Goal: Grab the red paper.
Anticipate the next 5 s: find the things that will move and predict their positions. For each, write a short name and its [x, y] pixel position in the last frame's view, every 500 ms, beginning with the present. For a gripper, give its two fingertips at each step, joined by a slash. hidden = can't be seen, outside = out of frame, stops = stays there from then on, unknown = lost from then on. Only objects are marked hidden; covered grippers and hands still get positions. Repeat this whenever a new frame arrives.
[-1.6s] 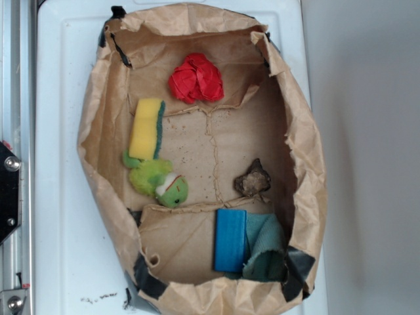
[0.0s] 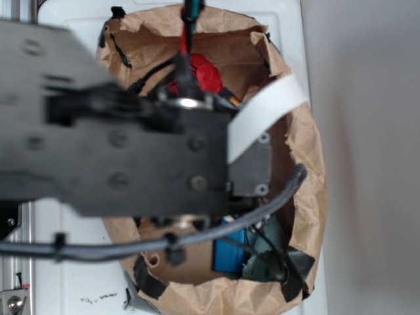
robot gripper: [207, 118]/[210, 203] [187, 84]/[189, 165] [154, 70]/[154, 147] [151, 67]/[151, 143] [169, 66]/[170, 139] [206, 66]/[207, 131] [206, 65]/[199, 128] [205, 62]/[190, 119] [210, 59]/[196, 110] [216, 55]/[205, 102] [215, 53]/[208, 97]

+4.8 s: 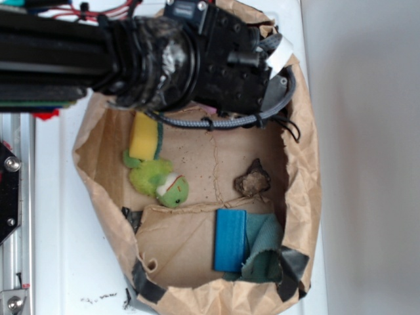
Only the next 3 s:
crumpled red paper: hidden hidden hidden hidden [188, 84] [200, 127] [207, 154]
robot gripper: [220, 53]/[210, 97] [208, 53]/[204, 96] [196, 53]/[198, 95] [187, 57]/[191, 101] [178, 64]/[184, 110] [185, 105]/[192, 154] [189, 130]/[197, 180]

